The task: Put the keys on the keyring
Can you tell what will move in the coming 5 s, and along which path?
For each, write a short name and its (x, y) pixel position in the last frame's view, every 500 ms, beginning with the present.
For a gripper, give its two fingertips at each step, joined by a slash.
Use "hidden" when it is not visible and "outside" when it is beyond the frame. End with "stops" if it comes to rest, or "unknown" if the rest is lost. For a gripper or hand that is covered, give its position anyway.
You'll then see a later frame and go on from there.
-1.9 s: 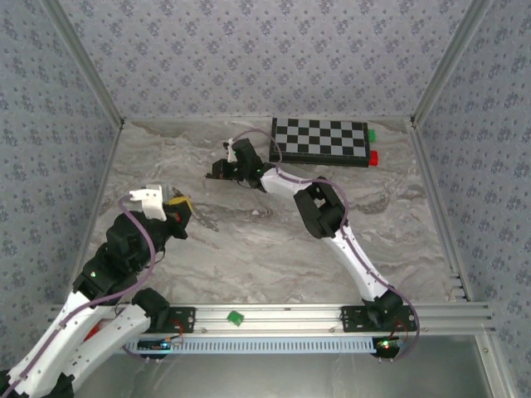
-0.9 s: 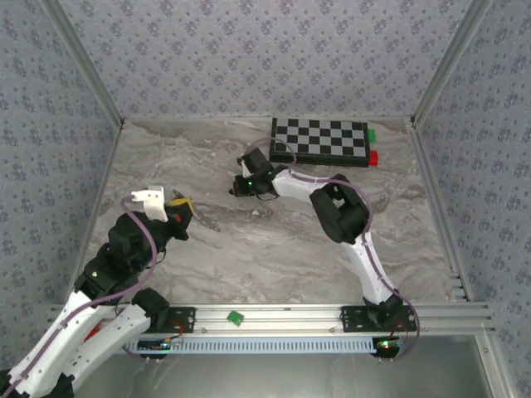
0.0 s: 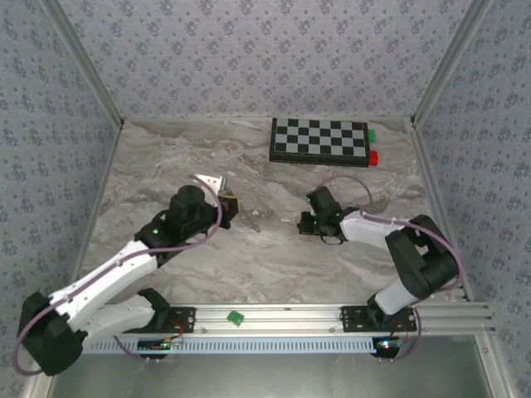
metal keyring plate with rings: (241, 207) (256, 206) (255, 206) stops
key with black tag: (300, 226) (314, 235) (314, 236) (314, 236) (314, 236) hidden (310, 198) (305, 192) (308, 192) (314, 214) hidden
robot's left gripper: (237, 199)/(237, 199) (252, 201)/(252, 201) stops
robot's right gripper: (305, 225)/(305, 225) (315, 220)/(325, 221) (303, 222)/(310, 221) (305, 230)/(311, 228) (309, 228)/(309, 228) (307, 210)/(307, 210) (314, 191)/(314, 191) (310, 183)/(310, 183) (312, 184)/(312, 184) (316, 208)/(316, 208) (308, 213)/(308, 213)

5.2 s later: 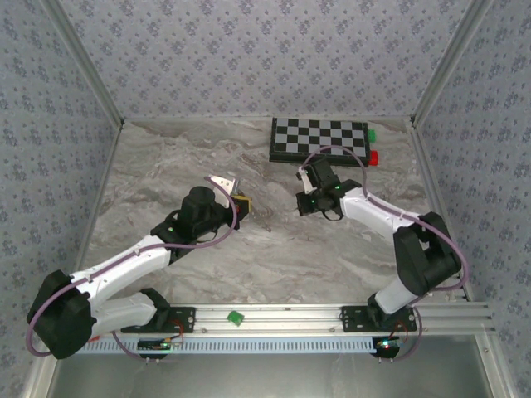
metal keyring plate with rings: (251, 206) (251, 206) (251, 206) (251, 206) (252, 206) (252, 206) (252, 206) (252, 206) (254, 208) (263, 216) (270, 223)
key with black tag: hidden hidden hidden (305, 226) (305, 226) (305, 226) (305, 226) (306, 224) (308, 220) (301, 218) (292, 218)
robot's left gripper: (249, 200)/(249, 200) (249, 200)/(249, 200) (249, 200)/(249, 200) (249, 200)/(249, 200) (249, 201)/(249, 201) (249, 201)/(249, 201) (249, 201)/(249, 201) (249, 201)/(249, 201) (251, 202)/(251, 202) (262, 206)/(262, 206) (272, 214)/(272, 214)
robot's right gripper: (303, 203)/(303, 203) (305, 227)/(305, 227) (302, 233)/(308, 231) (305, 223)/(313, 221) (307, 240)/(313, 238) (302, 238)/(307, 235) (302, 235)/(305, 234) (303, 231)/(303, 231) (310, 220)/(310, 220) (305, 214)/(305, 214) (296, 212)/(296, 212)

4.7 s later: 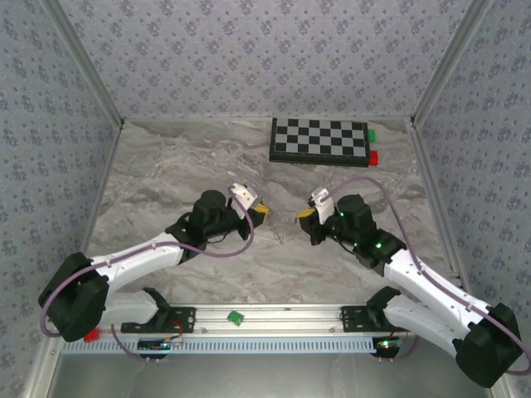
metal keyring plate with rings: (267, 219) (271, 226) (271, 225) (271, 224) (270, 223) (270, 224) (270, 225) (271, 226) stops
key with black tag: (296, 219) (290, 218) (288, 219) (286, 219) (284, 219) (281, 221) stops
robot's left gripper: (267, 210)/(267, 210) (273, 217)/(273, 217) (275, 213)/(275, 213) (275, 212)/(275, 212) (274, 212)/(274, 212) (274, 214)/(274, 214) (275, 215)/(275, 215) stops
robot's right gripper: (299, 216)/(299, 216) (295, 211)/(295, 211) (293, 215)/(293, 215) (290, 215)/(290, 215) (286, 215)/(286, 215) (284, 216)/(284, 216) stops

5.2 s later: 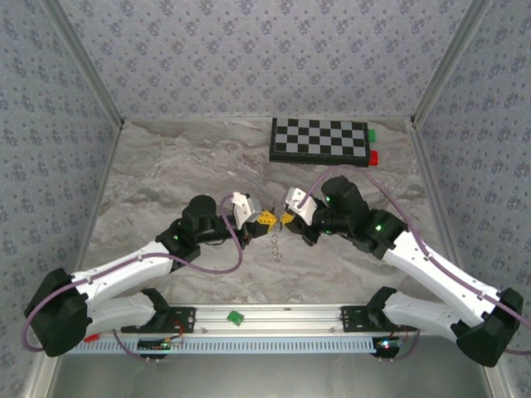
key with black tag: (280, 226) (287, 226) (285, 233) (281, 235) stops
robot's right gripper: (283, 220)/(283, 220) (290, 220)/(290, 220) (289, 227)/(289, 227) (287, 229)/(287, 229) (286, 228)/(286, 228) (285, 230)/(285, 230) (285, 231)/(285, 231) (286, 230)/(286, 230) (286, 228)/(286, 228) (285, 230)/(285, 230) (285, 232)/(285, 232)

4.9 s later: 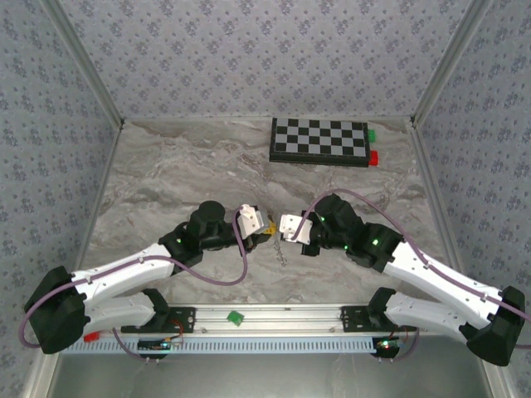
metal keyring plate with rings: (274, 236) (275, 232) (284, 221) (286, 218) (286, 224) stops
key with black tag: (282, 237) (289, 238) (299, 235) (300, 229) (299, 229) (300, 225) stops
robot's left gripper: (276, 228)/(276, 228) (276, 222)/(276, 222) (289, 210)/(289, 210) (294, 209)/(294, 209) (292, 216)/(292, 216) stops
robot's right gripper: (285, 231)/(285, 231) (292, 232)/(292, 232) (302, 230)/(302, 230) (302, 225)/(302, 225) (301, 223)/(301, 223) stops

